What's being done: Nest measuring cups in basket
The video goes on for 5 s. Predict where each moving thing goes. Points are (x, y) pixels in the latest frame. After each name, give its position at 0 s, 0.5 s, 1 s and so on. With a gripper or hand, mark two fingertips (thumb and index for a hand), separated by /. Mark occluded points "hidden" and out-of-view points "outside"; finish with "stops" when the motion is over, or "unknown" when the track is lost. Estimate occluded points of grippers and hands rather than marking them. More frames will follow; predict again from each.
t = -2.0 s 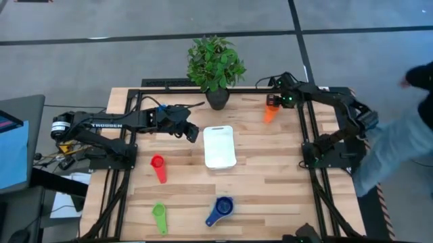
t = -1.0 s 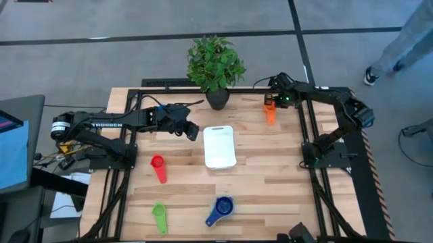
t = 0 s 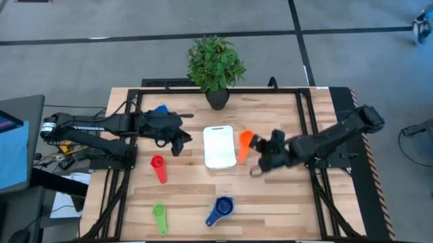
orange measuring cup: (245, 144) (220, 163) (210, 166) (208, 167) (202, 175) (216, 202) (219, 209) stops
robot's left gripper: (191, 136)/(192, 138) (201, 150)/(202, 155) (204, 149)/(205, 155) (208, 154)/(209, 158) (209, 162)/(209, 162) (223, 189)/(223, 189) (225, 195)/(225, 196) (225, 198)/(223, 202) (223, 183)/(222, 187) (192, 170)/(192, 173) (175, 163)/(175, 165)
robot's right gripper: (253, 141)/(253, 141) (229, 159)/(229, 159) (219, 160)/(219, 160) (215, 161)/(215, 161) (224, 159)/(226, 159) (240, 163)/(245, 162) (253, 184)/(257, 183) (255, 185)/(260, 184) (252, 190)/(257, 189) (224, 192)/(228, 190) (198, 170)/(201, 167)

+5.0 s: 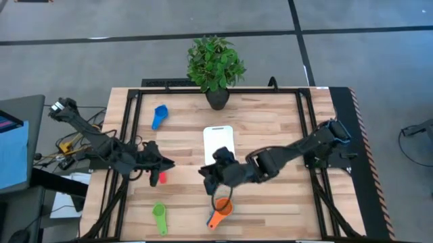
robot's left gripper: (175, 163)/(175, 165) (172, 153)/(172, 156) (169, 148)/(171, 151) (161, 154)/(163, 156) (150, 157)/(152, 157) (153, 148)/(155, 148) (163, 130)/(165, 130) (165, 105)/(170, 105) (158, 104)/(163, 106) (157, 108)/(159, 109) (159, 113)/(159, 113)
robot's right gripper: (198, 170)/(201, 167) (195, 158)/(198, 154) (192, 145)/(194, 141) (185, 155)/(185, 151) (175, 160)/(176, 153) (183, 134)/(188, 127) (196, 132)/(200, 124) (207, 135)/(213, 129) (209, 135)/(216, 129) (209, 135)/(215, 130) (209, 139)/(214, 134)

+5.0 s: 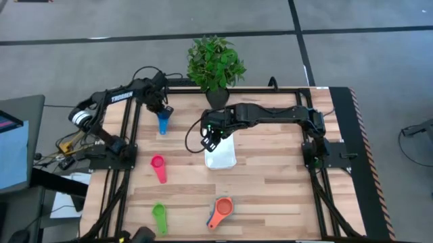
light blue measuring cup: (163, 119) (169, 126) (178, 144) (183, 167) (191, 195) (208, 207) (217, 204) (224, 210) (221, 209) stops
robot's left gripper: (159, 113)/(159, 113) (165, 118)/(165, 118) (174, 136)/(174, 136) (181, 159)/(181, 159) (192, 191)/(192, 191) (210, 195)/(210, 195) (222, 189)/(222, 189) (227, 201)/(227, 201) (222, 199)/(222, 200) (220, 197)/(222, 203) (204, 197)/(205, 201)
robot's right gripper: (209, 139)/(214, 134) (217, 143)/(221, 137) (229, 150)/(233, 145) (230, 168)/(234, 165) (247, 198)/(250, 195) (252, 203)/(255, 201) (251, 207)/(254, 205) (250, 207)/(253, 205) (251, 207)/(254, 205) (251, 205)/(256, 202) (242, 214)/(247, 212)

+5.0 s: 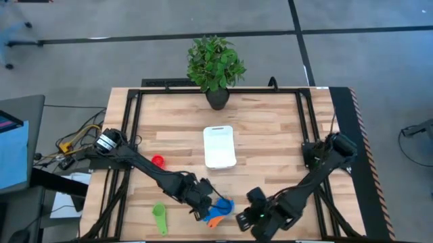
robot's left gripper: (204, 197)/(205, 201) (211, 211)/(211, 213) (205, 195)/(206, 198) (209, 212)/(210, 215) (198, 199)/(198, 202) (181, 160)/(183, 162) (167, 149)/(171, 150) (156, 144)/(164, 146) (150, 156)/(157, 158) (156, 156)/(162, 159) (153, 159)/(160, 162)
robot's right gripper: (242, 214)/(247, 212) (232, 222)/(237, 220) (228, 216)/(232, 213) (227, 216)/(231, 213) (230, 217)/(235, 214) (256, 164)/(261, 160) (258, 153)/(261, 150) (257, 146)/(262, 142) (249, 147)/(255, 143) (248, 146)/(254, 142) (247, 142)/(253, 139)

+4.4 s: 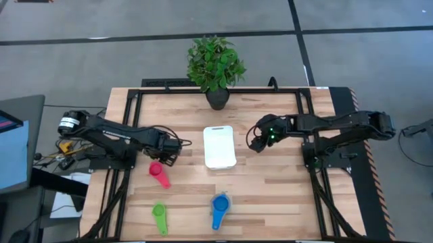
red measuring cup: (159, 173) (159, 174) (160, 175) (160, 175) (160, 175) (166, 171) (181, 155) (196, 154) (205, 164) (211, 180) (217, 197)
robot's left gripper: (155, 155)/(162, 158) (154, 157)/(160, 160) (153, 164)/(160, 166) (154, 165)/(161, 167) (150, 168)/(156, 171) (157, 164)/(157, 164) (180, 145)/(180, 145) (197, 147)/(197, 147) (212, 146)/(212, 146) (221, 172)/(221, 172) (223, 187)/(223, 187)
robot's right gripper: (248, 147)/(254, 143) (247, 144)/(253, 141) (246, 140)/(252, 137) (246, 140)/(252, 137) (246, 140)/(252, 138) (246, 139)/(253, 138) (252, 120)/(257, 118) (254, 116)/(259, 114) (250, 129)/(257, 128) (252, 143)/(261, 143) (251, 149)/(260, 150)

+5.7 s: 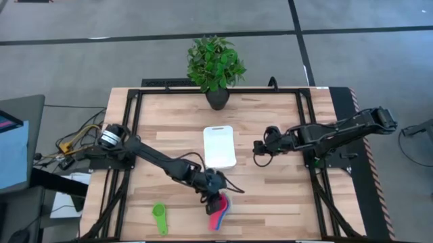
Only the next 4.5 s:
green measuring cup: (160, 217) (160, 217) (160, 217) (160, 217) (160, 217) (160, 217) (160, 217) (163, 217) (182, 217) (204, 212)
human hand: outside outside outside outside (407, 191)/(409, 201) (404, 129)/(404, 137) (401, 67)/(400, 74) (398, 17)/(397, 24) outside outside
robot's left gripper: (222, 198)/(222, 199) (223, 196)/(223, 196) (220, 195)/(221, 199) (202, 181)/(205, 185) (166, 193)/(169, 197) (149, 203)/(152, 206) (154, 204)/(156, 207) (156, 207)/(156, 208) (181, 205)/(181, 205) (202, 196)/(202, 196)
robot's right gripper: (252, 151)/(260, 151) (252, 152)/(260, 152) (252, 154)/(260, 154) (252, 161)/(260, 158) (242, 181)/(247, 178) (226, 196)/(233, 193) (226, 197)/(233, 193) (227, 198)/(234, 195) (227, 199)/(235, 195) (234, 210)/(242, 207)

